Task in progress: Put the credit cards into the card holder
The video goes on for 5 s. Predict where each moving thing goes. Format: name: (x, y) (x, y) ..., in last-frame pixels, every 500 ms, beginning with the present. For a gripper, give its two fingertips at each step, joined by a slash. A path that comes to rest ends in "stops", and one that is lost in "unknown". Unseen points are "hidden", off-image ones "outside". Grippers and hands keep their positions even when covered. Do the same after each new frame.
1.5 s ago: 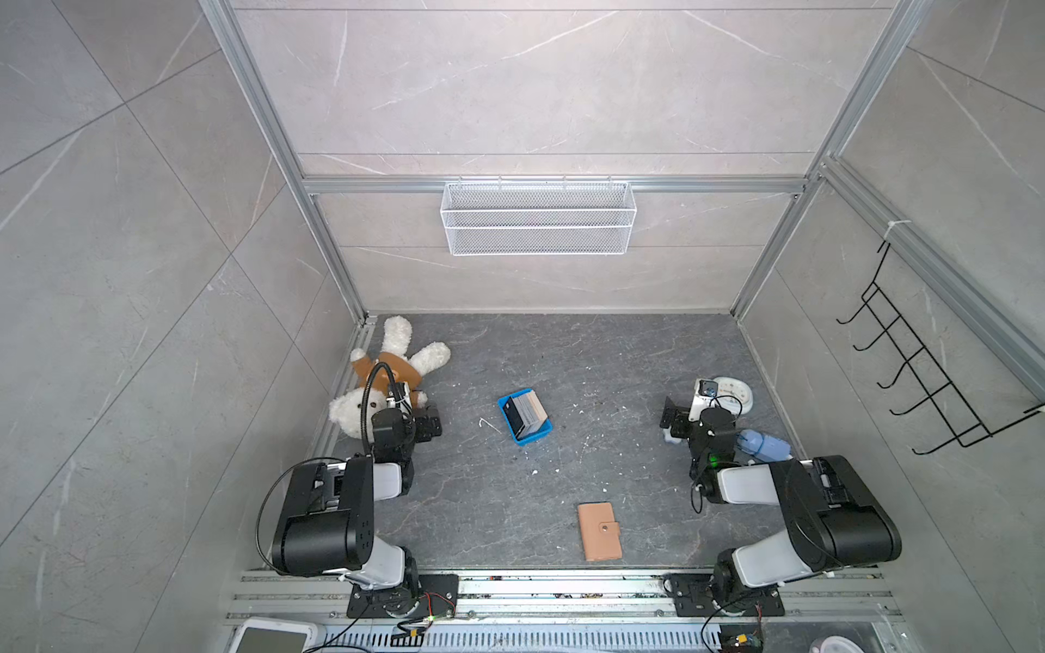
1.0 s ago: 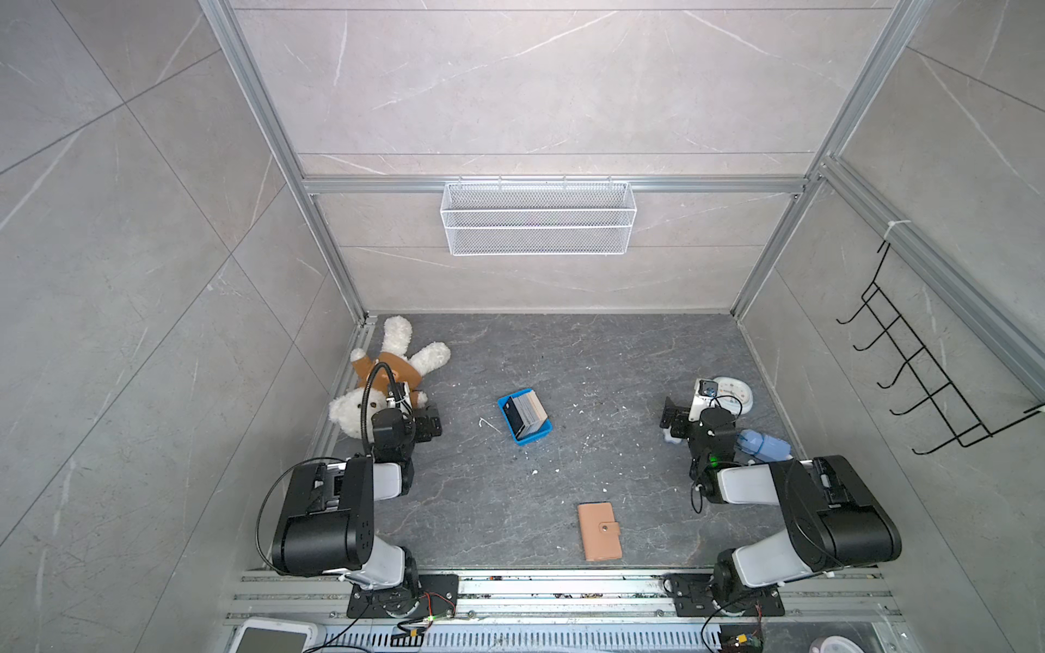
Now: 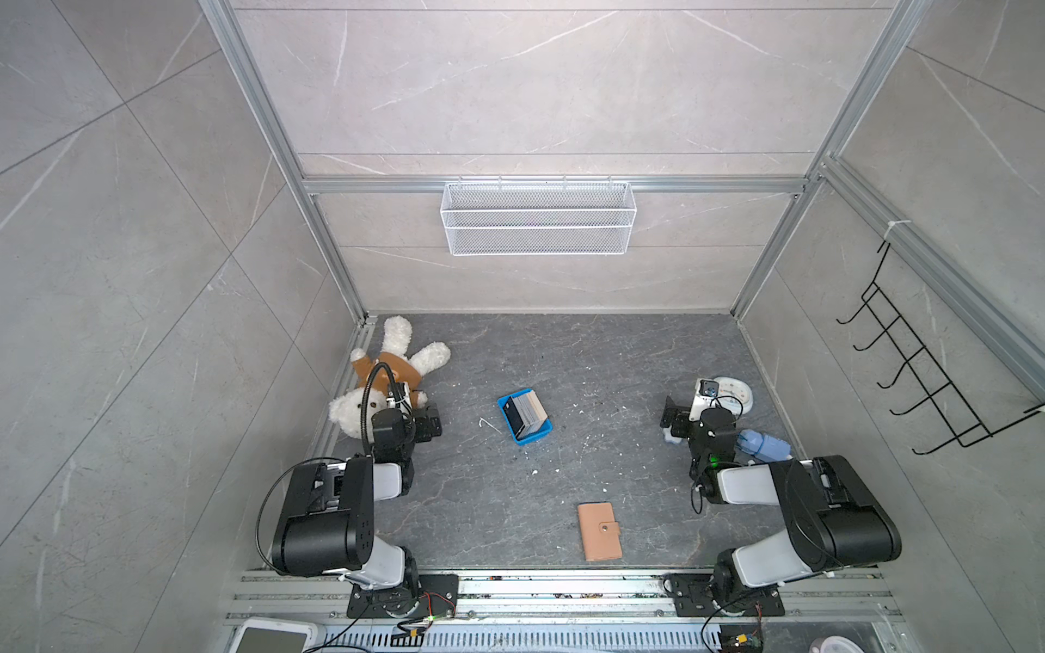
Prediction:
tan leather card holder: (599, 532) (599, 532) (599, 532) (599, 532) (599, 532) (599, 532) (599, 532) (596, 527) (583, 502) (572, 477) (572, 477)
left gripper: (439, 418)/(442, 434) (460, 412)/(464, 434) (481, 407)/(486, 434) (492, 411)/(499, 440) (498, 420)/(508, 450) (501, 427)/(510, 456) (510, 429)/(516, 457) (516, 431)/(521, 458) (521, 435)/(525, 460) (526, 435)/(529, 461) (535, 437)/(536, 462)
right gripper: (666, 398)/(660, 426) (658, 389)/(653, 418) (651, 380)/(647, 409) (633, 406)/(634, 437) (610, 449)/(618, 482) (604, 481)/(612, 508) (598, 513)/(606, 538) (592, 518)/(602, 545) (581, 495)/(588, 519) (576, 473)/(580, 494) (579, 478)/(586, 497)

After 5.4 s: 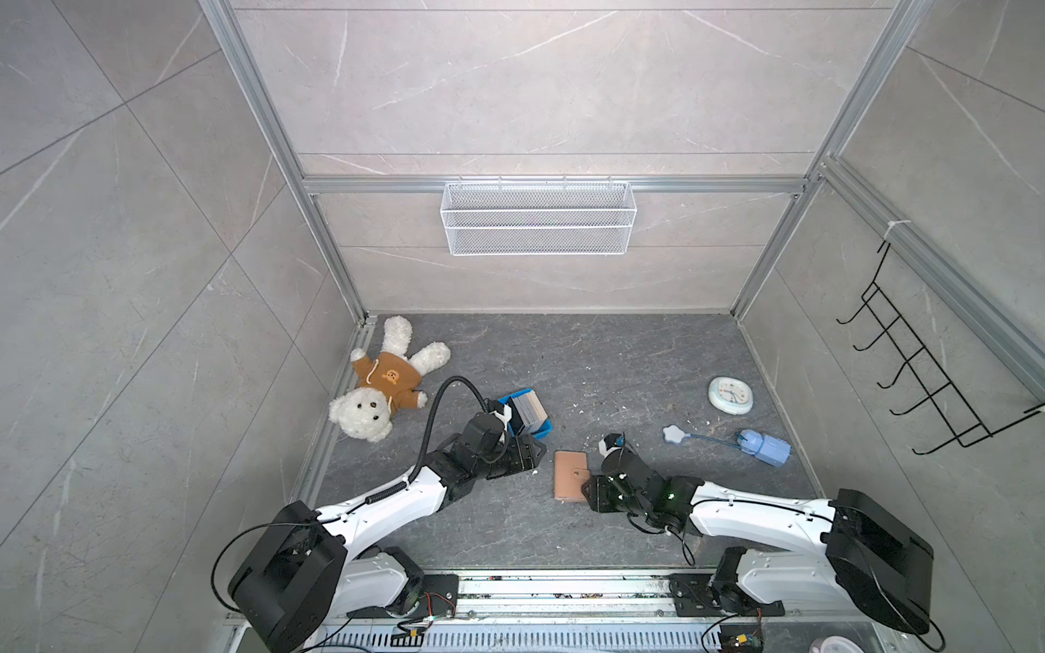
left gripper: (542, 444)/(539, 465) (549, 457)/(545, 473) (560, 459)/(554, 473) (559, 459)/(552, 473) (554, 459)/(545, 470) (558, 463)/(546, 474) (566, 467)/(551, 480) (570, 463)/(556, 476) (572, 460)/(560, 471) stops

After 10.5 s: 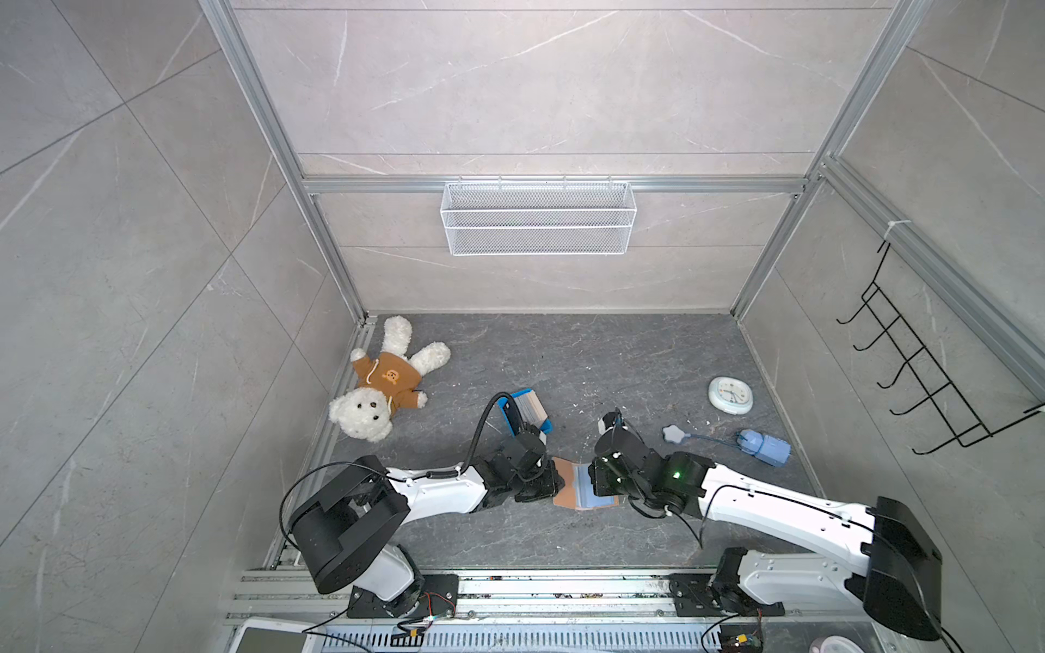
right gripper: (588, 470)/(596, 493) (583, 472)/(588, 494) (570, 474)/(577, 493) (562, 475)/(572, 491) (564, 475)/(572, 491) (567, 476)/(573, 493) (578, 478)/(583, 497) (584, 478)/(589, 497) stops

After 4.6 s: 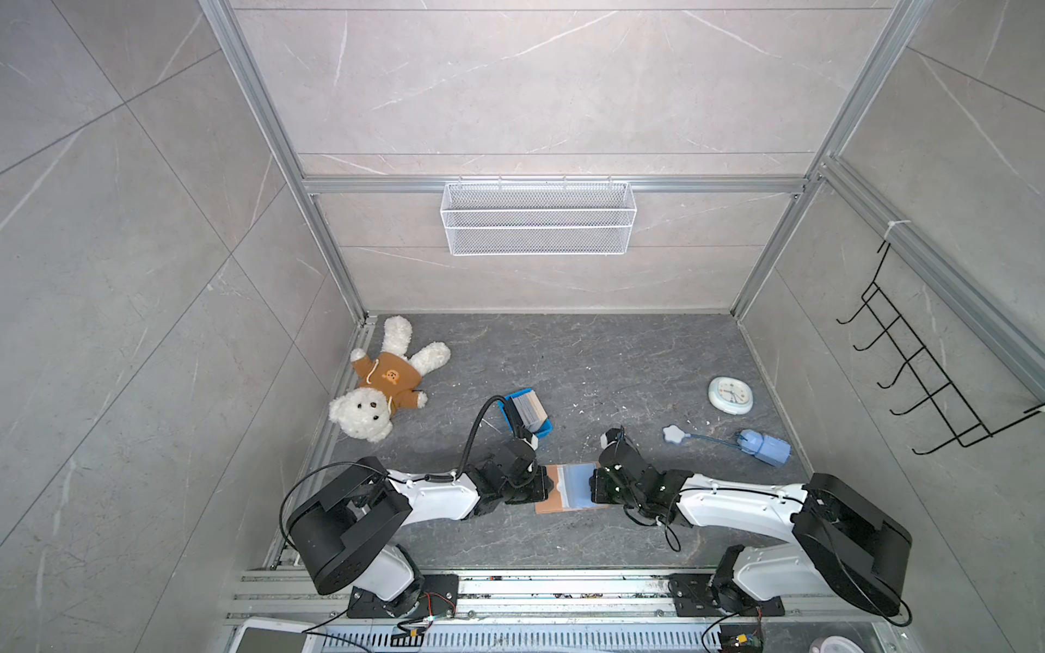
right gripper: (589, 482)/(593, 501) (589, 478)/(594, 500) (591, 482)/(594, 501) (589, 482)/(594, 501) (594, 483)/(598, 503) (598, 484)/(602, 504) (603, 485)/(606, 506) (606, 485)/(610, 505) stops

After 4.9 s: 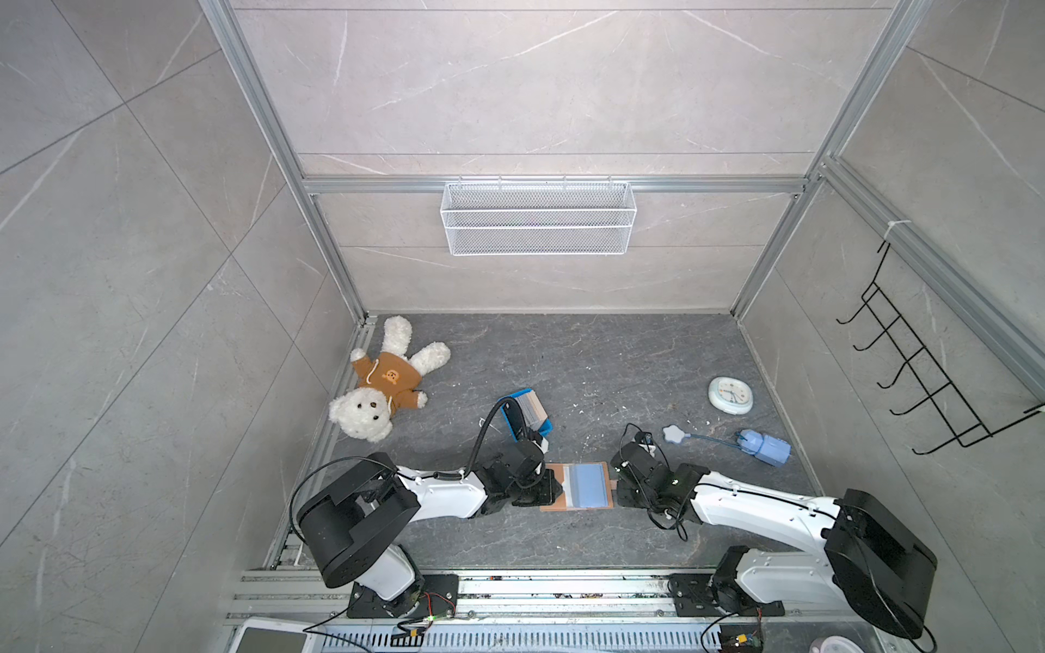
left gripper: (563, 486)/(558, 495) (563, 486)/(558, 495) (563, 486)/(558, 495) (564, 486)/(559, 494) (565, 486)/(560, 494) (566, 485)/(561, 493) (567, 485)/(562, 493) (567, 482)/(562, 490) (557, 451)/(552, 462) (522, 423)/(519, 434) (518, 416)/(514, 426)
right gripper: (614, 485)/(617, 503) (614, 482)/(617, 500) (613, 480)/(616, 498) (611, 478)/(613, 495) (603, 476)/(608, 493) (596, 474)/(602, 491) (591, 475)/(599, 491) (593, 465)/(604, 485) (588, 439)/(598, 462) (562, 424)/(572, 446) (534, 406)/(542, 428)

